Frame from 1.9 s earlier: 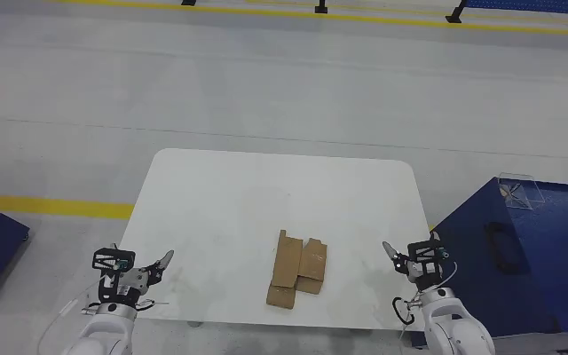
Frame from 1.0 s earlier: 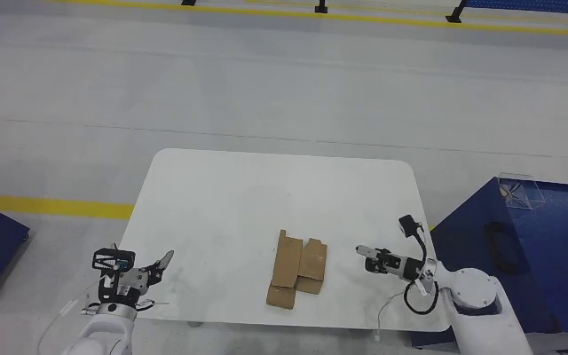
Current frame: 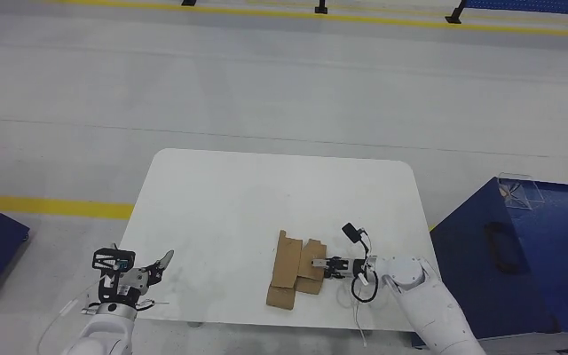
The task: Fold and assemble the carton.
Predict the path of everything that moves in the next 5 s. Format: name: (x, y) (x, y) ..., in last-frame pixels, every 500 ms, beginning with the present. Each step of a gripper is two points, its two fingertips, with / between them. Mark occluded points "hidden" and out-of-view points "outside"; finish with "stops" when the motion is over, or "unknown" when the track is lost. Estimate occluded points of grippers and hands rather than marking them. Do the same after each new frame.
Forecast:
brown cardboard carton: (296, 270) (295, 251) (294, 233) (299, 228) (302, 227) (351, 191) (432, 130) (376, 121) (356, 168) (333, 188) (394, 143)
robot's right gripper: (311, 262)/(323, 271) (310, 261)/(311, 261) (310, 229)/(310, 229) (333, 221)/(332, 220) (333, 221)/(332, 220) (407, 228)/(406, 228) (393, 153)/(393, 154) (334, 156)/(334, 157) (410, 158)/(408, 159) (355, 197)/(355, 197) (400, 170)/(400, 170)

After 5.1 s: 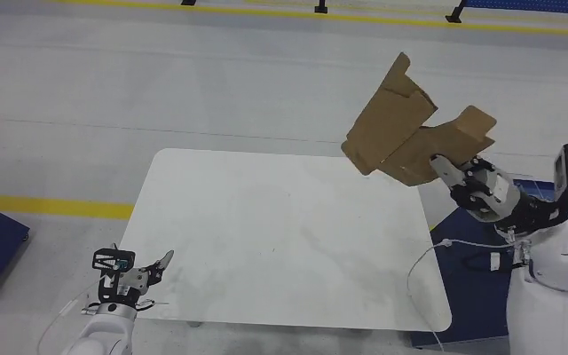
brown cardboard carton: (411, 131) (442, 106) (396, 150) (371, 170) (355, 179) (335, 190) (354, 179) (329, 183) (326, 192) (312, 225) (296, 256)
robot's left gripper: (117, 244)/(175, 252) (117, 244)/(175, 252) (117, 244)/(175, 252) (117, 244)/(175, 252) (117, 244)/(175, 252) (117, 244)/(175, 252) (117, 244)/(175, 252) (117, 244)/(175, 252) (117, 244)/(175, 252) (117, 244)/(175, 252) (155, 242)/(191, 240)
robot's right gripper: (432, 156)/(432, 155) (457, 141)/(459, 141) (372, 207)/(372, 207) (416, 190)/(417, 189) (362, 207)/(362, 207) (369, 203)/(368, 203) (402, 177)/(401, 178) (315, 213)/(315, 213) (354, 199)/(353, 200) (321, 255)/(320, 255) (319, 251)/(319, 251)

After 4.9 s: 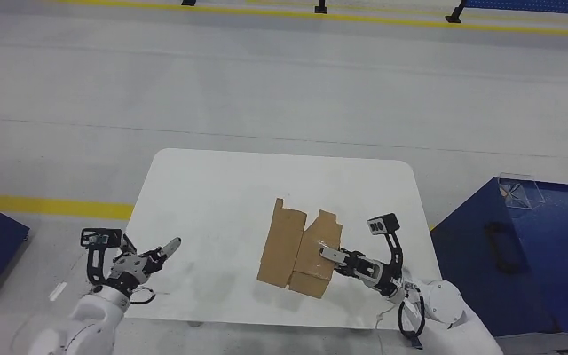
brown cardboard carton: (300, 251) (281, 276) (266, 297) (260, 291) (267, 275) (278, 258) (288, 241) (310, 240) (292, 269) (280, 286) (277, 286)
robot's left gripper: (133, 237)/(182, 239) (223, 277)/(226, 277) (248, 296)/(248, 292) (248, 297)/(248, 297) (257, 239)/(256, 239) (281, 250)/(281, 250) (273, 239)/(272, 239) (224, 223)/(202, 204) (225, 205)/(185, 197) (263, 255)/(255, 239) (263, 258)/(259, 242)
robot's right gripper: (320, 249)/(319, 250) (306, 270)/(306, 270) (289, 288)/(288, 288) (300, 286)/(282, 291) (352, 274)/(333, 231) (321, 284)/(310, 246) (309, 262)/(309, 262) (312, 246)/(312, 246) (297, 281)/(297, 281) (293, 299)/(293, 299) (293, 296)/(293, 295)

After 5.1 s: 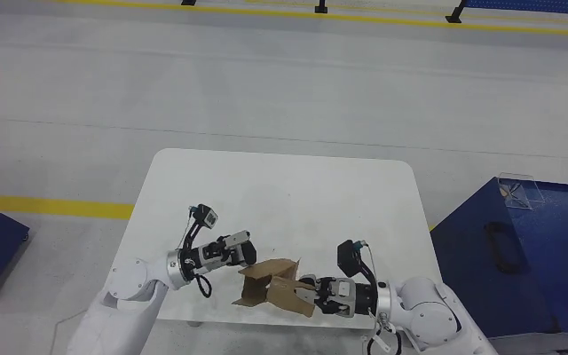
brown cardboard carton: (276, 286) (282, 277) (281, 278) (273, 288) (265, 281) (269, 269) (285, 260) (283, 254) (282, 247) (281, 241) (280, 241)
robot's left gripper: (257, 248)/(247, 232) (210, 240)/(240, 257) (234, 259)/(261, 277) (260, 274)/(263, 276) (266, 268)/(266, 268) (271, 265)/(271, 265) (285, 263)/(285, 262) (290, 258)/(290, 257) (289, 260)/(289, 259) (288, 257)/(288, 257) (285, 254)/(285, 254)
robot's right gripper: (293, 291)/(293, 290) (304, 271)/(304, 271) (292, 290)/(292, 290) (288, 293)/(288, 293) (313, 261)/(319, 241) (313, 256)/(331, 229) (320, 238)/(346, 216) (328, 233)/(359, 216) (305, 264)/(337, 239) (305, 254)/(336, 229) (297, 260)/(329, 230)

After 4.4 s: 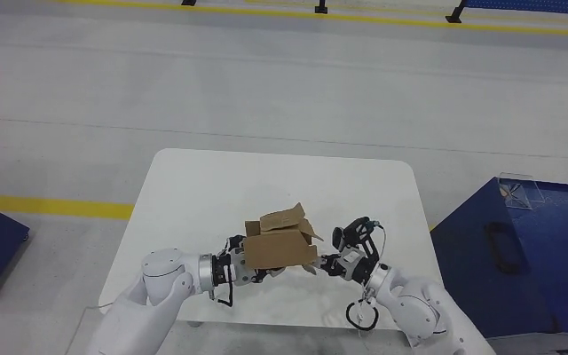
brown cardboard carton: (281, 241) (280, 241) (279, 241) (280, 244) (282, 250) (285, 255) (284, 255) (280, 252) (275, 247) (271, 242) (271, 243)
robot's left gripper: (288, 258)/(288, 257) (285, 254)/(285, 253) (284, 256)/(284, 255) (290, 266)/(290, 266) (291, 271)/(291, 270) (294, 271)/(294, 271) (292, 268)/(292, 268) (291, 267)/(291, 267) (283, 257)/(283, 256) (279, 251)/(279, 250) (285, 258)/(285, 258)
robot's right gripper: (302, 258)/(333, 233) (302, 259)/(333, 229) (308, 244)/(340, 223) (300, 245)/(335, 227) (307, 237)/(340, 221) (307, 240)/(339, 221) (300, 246)/(330, 226) (300, 246)/(330, 227) (319, 242)/(348, 227) (307, 249)/(337, 233) (294, 249)/(326, 230)

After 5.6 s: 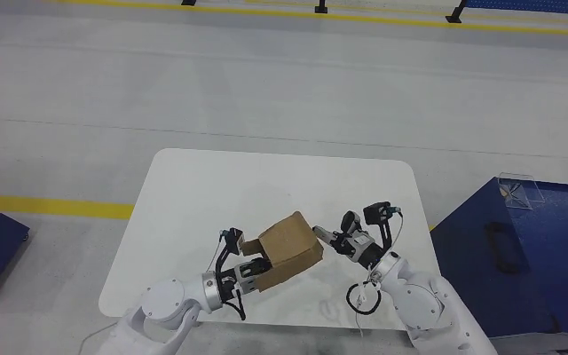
brown cardboard carton: (285, 250) (283, 250) (282, 249) (279, 248) stops
robot's left gripper: (293, 261)/(293, 261) (294, 266)/(294, 266) (294, 264)/(294, 264) (287, 257)/(287, 257) (284, 254)/(284, 254) (285, 256)/(285, 256) (287, 257)/(287, 256) (289, 255)/(289, 255) (290, 255)/(290, 255) (284, 250)/(284, 249) (288, 254)/(288, 254)
robot's right gripper: (312, 230)/(344, 217) (305, 227)/(336, 208) (293, 238)/(324, 215) (313, 232)/(343, 213) (300, 247)/(330, 224) (300, 228)/(333, 210) (289, 222)/(331, 198) (283, 237)/(325, 205) (283, 236)/(326, 205) (309, 229)/(348, 213) (298, 243)/(327, 224)

